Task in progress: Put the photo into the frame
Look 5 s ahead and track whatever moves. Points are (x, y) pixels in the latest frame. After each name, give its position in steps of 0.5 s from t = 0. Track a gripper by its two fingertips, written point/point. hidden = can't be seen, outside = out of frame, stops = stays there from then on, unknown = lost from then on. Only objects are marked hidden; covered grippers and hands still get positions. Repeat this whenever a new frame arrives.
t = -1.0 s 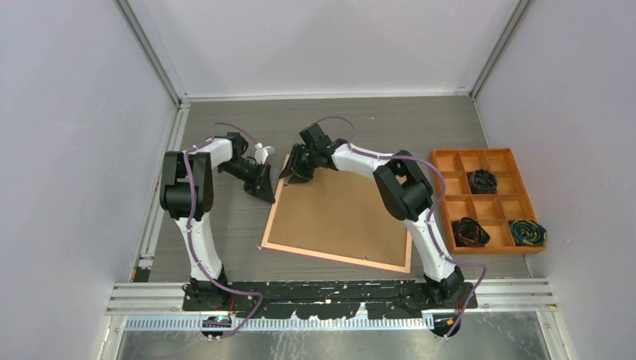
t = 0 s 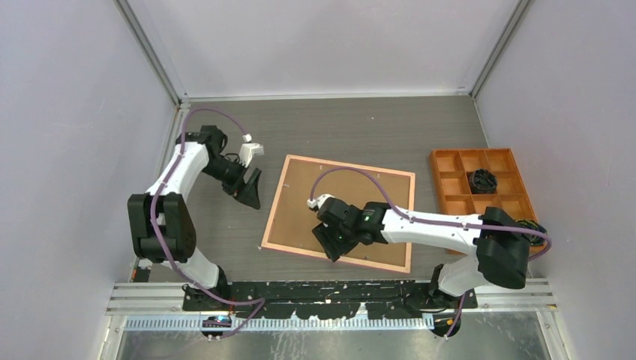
pink picture frame: (341, 212) (341, 212) (355, 221) (349, 220) (344, 220) (338, 219) (330, 211) (330, 207) (323, 198) (325, 159) (335, 157)
robot's left gripper: (249, 198)/(260, 206) (243, 211)/(253, 226) (247, 217)/(252, 242) (263, 207)/(261, 232) (273, 202)/(269, 216) (276, 201)/(274, 206) (272, 187)/(271, 193) (271, 185)/(270, 190) (268, 159)/(268, 186) (200, 86)/(231, 115) (221, 139)/(247, 156)
robot's right gripper: (329, 255)/(342, 244) (332, 260)/(340, 252) (327, 254)/(328, 254) (308, 242)/(310, 241) (302, 235)/(304, 234) (301, 229)/(320, 211) (313, 242)/(334, 213) (323, 239)/(333, 221) (325, 222)/(330, 215) (319, 158)/(328, 154) (369, 127)/(376, 130)

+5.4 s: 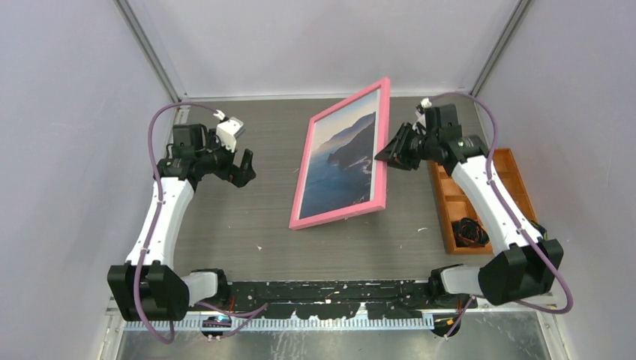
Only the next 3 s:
pink picture frame: (343, 158) (325, 173) (318, 179) stops
robot's left gripper: (232, 159)/(255, 174) (224, 181)/(247, 191) (225, 196)/(249, 202) (223, 189)/(247, 191) (216, 184)/(241, 182) (225, 172)/(251, 174) (223, 172)/(249, 174)
robot's right gripper: (377, 159)/(382, 162) (365, 184)/(369, 188) (363, 192)/(368, 196) (375, 190)/(398, 203) (434, 176)/(459, 193) (444, 178)/(467, 196) (426, 169)/(452, 179)

